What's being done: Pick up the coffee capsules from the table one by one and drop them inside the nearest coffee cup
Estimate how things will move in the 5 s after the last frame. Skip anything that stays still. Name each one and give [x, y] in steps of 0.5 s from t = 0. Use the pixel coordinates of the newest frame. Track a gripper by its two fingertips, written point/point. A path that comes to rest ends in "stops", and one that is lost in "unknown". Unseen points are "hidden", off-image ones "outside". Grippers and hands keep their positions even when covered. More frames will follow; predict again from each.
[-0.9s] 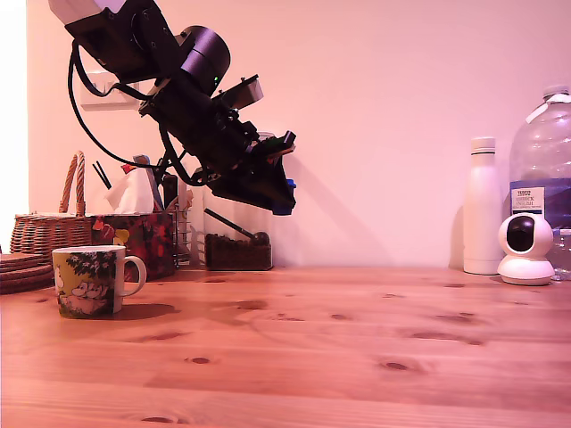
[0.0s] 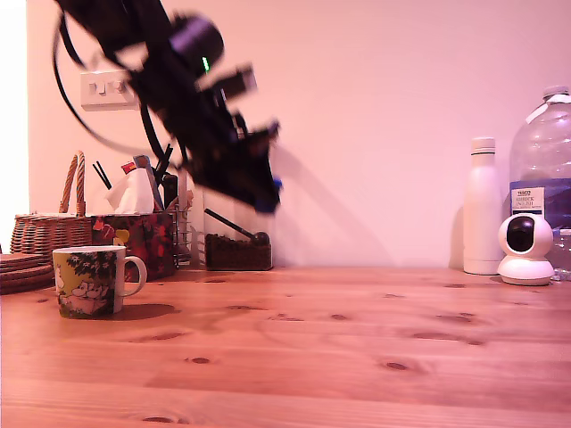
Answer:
blue coffee capsule: [269, 196] [237, 183] [215, 164] [150, 170] [95, 182] [73, 196] [78, 203] [83, 210] [85, 227] [84, 227] hidden
gripper: [263, 205]/[276, 202] [234, 193]/[247, 191] [210, 175]/[224, 173] [148, 178]/[163, 177] [86, 192]/[102, 191] [63, 203]/[80, 203] [66, 208]/[84, 206] [78, 213]/[95, 211] [77, 237]/[95, 235] [75, 237]/[97, 235] [69, 229]/[118, 226]

